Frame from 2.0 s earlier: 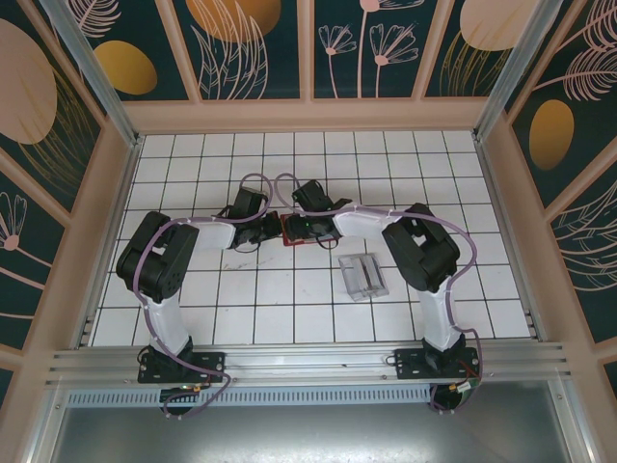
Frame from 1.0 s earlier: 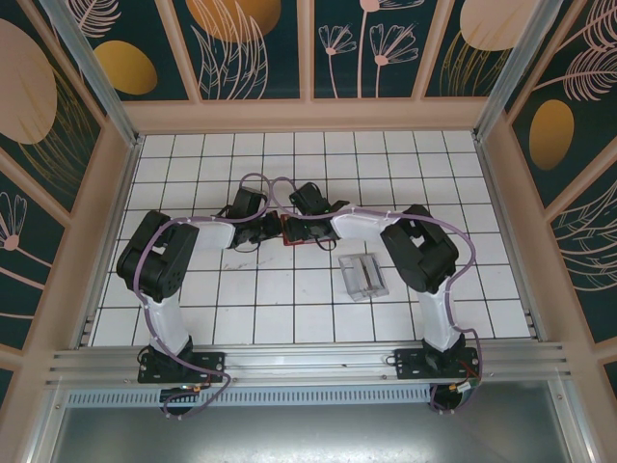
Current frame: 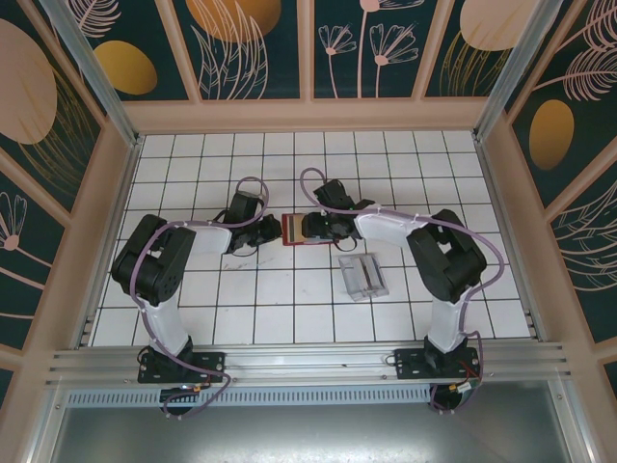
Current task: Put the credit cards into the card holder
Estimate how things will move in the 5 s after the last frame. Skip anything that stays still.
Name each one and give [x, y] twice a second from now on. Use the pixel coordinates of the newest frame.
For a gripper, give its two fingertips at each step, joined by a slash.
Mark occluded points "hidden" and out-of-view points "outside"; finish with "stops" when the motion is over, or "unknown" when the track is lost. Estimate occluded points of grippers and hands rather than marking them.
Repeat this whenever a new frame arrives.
clear plastic card stand: [363, 276] [363, 276] [363, 276] [363, 276] [363, 276] [363, 276] [363, 276] [365, 275] [369, 274] [376, 273] [381, 272]
robot's left gripper: [277, 231]/[280, 230] [278, 231]/[281, 230] [277, 230]/[281, 229] [276, 231]/[282, 228] [263, 232]/[272, 225] [272, 235]/[282, 230] [253, 222]/[279, 215] stops
robot's right gripper: [308, 229]/[325, 230] [302, 230]/[317, 231] [307, 229]/[311, 230] [304, 224]/[308, 224] [281, 228]/[293, 228] [313, 240]/[343, 235] [341, 276]/[377, 267] [355, 276]/[390, 270] [363, 264]/[399, 261] [376, 261]/[381, 261] [371, 246]/[371, 246]

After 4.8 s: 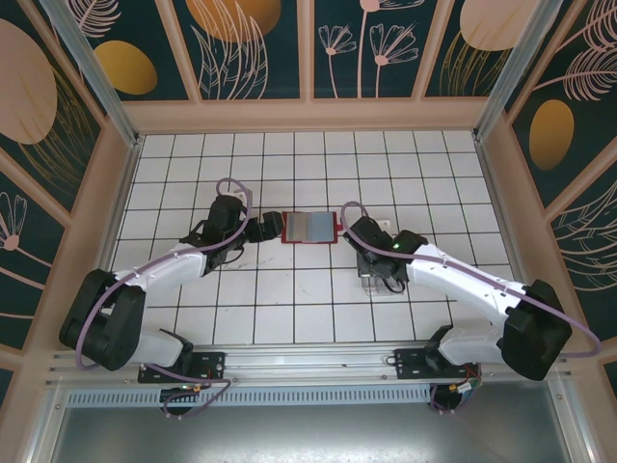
blue credit card: hidden [361, 234] [331, 218] [318, 223] [313, 224] [308, 224] [304, 224] [300, 226] [301, 228] stops
robot's left gripper: [251, 224]/[279, 219] [254, 223]/[282, 218] [258, 228]/[285, 222] [271, 234]/[294, 227] [275, 232]/[289, 226] [279, 232]/[288, 228] [282, 234]/[288, 231] [281, 234]/[289, 231] [281, 234]/[286, 232] stops
robot's right gripper: [375, 260]/[376, 260] [364, 221]/[365, 221] [337, 213]/[337, 213] [323, 218]/[323, 218] [320, 220]/[320, 220] [312, 225]/[312, 225] [308, 220]/[308, 221] [301, 218]/[308, 222] [303, 221]/[311, 222] [294, 225]/[301, 225] [300, 225]/[311, 225]

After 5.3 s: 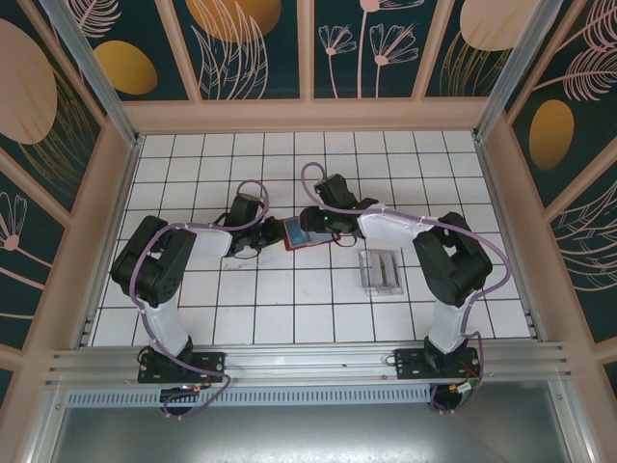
robot's right gripper: [305, 221]/[320, 221] [314, 228]/[329, 229] [305, 230]/[315, 231] [290, 227]/[296, 228] [302, 206]/[313, 208] [325, 225]/[339, 227] [321, 225]/[333, 226] [322, 229]/[334, 230] [308, 233]/[318, 234] [291, 229]/[299, 233] [276, 227]/[283, 230]

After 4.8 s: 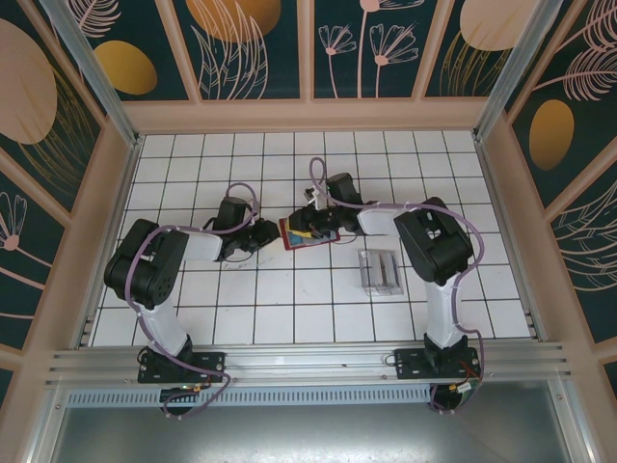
red card holder: [309, 230] [309, 230] [309, 230] [306, 229] [303, 229] [302, 229] [301, 229] [300, 229] [299, 228] stops
blue credit card: [297, 231] [297, 231] [297, 231] [293, 230] [291, 229] [290, 229] [288, 229] [288, 229] [287, 228] [283, 227] [282, 227]
robot's right gripper: [286, 228]/[293, 231] [271, 219]/[278, 222] [321, 216]/[335, 217] [323, 231]/[335, 231] [320, 232]/[331, 232] [319, 233]/[329, 233] [319, 232]/[326, 231] [316, 232]/[326, 232] [316, 233]/[324, 233] [309, 233]/[317, 233] [305, 232]/[312, 232]

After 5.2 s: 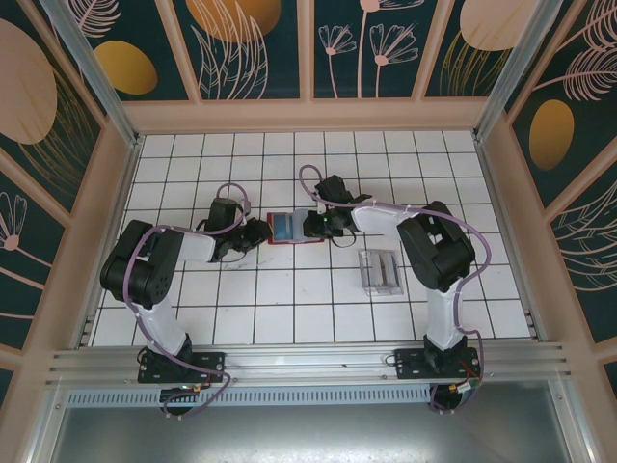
robot's left gripper: [269, 234]/[272, 232] [269, 234]/[272, 232] [269, 234]/[272, 232] [269, 234]/[272, 232] [269, 233]/[274, 230] [270, 234]/[274, 231] [269, 233]/[275, 230] [257, 223]/[268, 218] [253, 223]/[264, 218] stops
robot's right gripper: [307, 232]/[311, 232] [302, 229]/[309, 230] [298, 227]/[305, 227] [293, 224]/[303, 225] [287, 217]/[293, 218] [287, 218]/[296, 220] [306, 220]/[319, 221] [349, 252]/[373, 252] [371, 273]/[395, 272] [385, 264]/[403, 265] [392, 261]/[396, 261]

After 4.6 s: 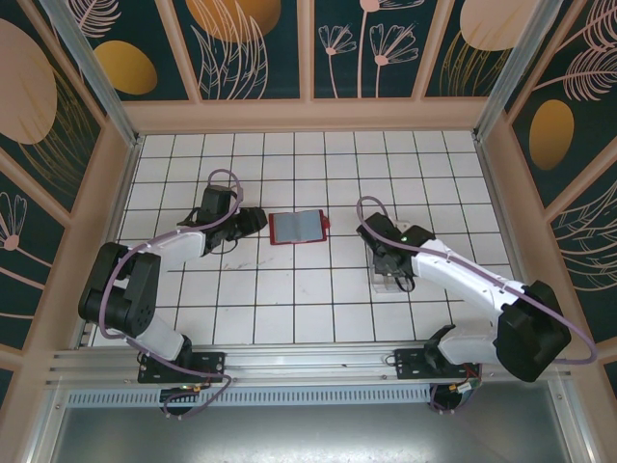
robot's left gripper: [252, 223]/[264, 218] [252, 225]/[263, 221] [253, 225]/[265, 221] [259, 226]/[267, 223] [266, 223]/[272, 221] [268, 230]/[273, 228] stops
robot's right gripper: [387, 263]/[403, 264] [392, 260]/[394, 260] [372, 242]/[372, 242] [324, 213]/[325, 213] [316, 218]/[316, 218] [314, 227]/[314, 227] [309, 227]/[309, 227] [303, 226]/[306, 228] [307, 226]/[308, 227] [306, 224]/[306, 224] [297, 225]/[302, 228]

